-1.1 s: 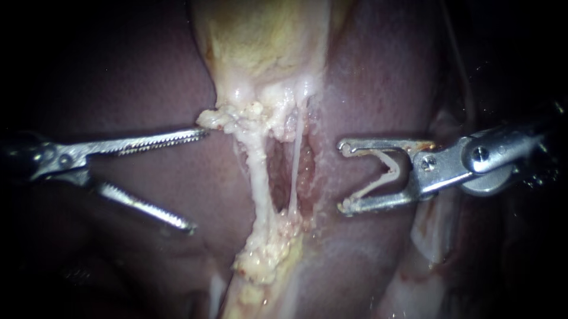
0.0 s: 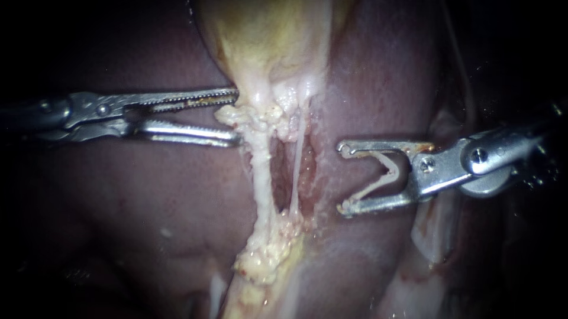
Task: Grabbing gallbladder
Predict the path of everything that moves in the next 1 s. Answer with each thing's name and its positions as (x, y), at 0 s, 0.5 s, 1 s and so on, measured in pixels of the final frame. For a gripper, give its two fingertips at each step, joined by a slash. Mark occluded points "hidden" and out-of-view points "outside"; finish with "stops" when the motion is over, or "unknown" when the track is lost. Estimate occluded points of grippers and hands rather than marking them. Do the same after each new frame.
yellowish gallbladder: (268, 55) (268, 53) (255, 50)
left gripper: (239, 93)/(241, 140) (234, 95)/(235, 117) (192, 83)/(194, 96)

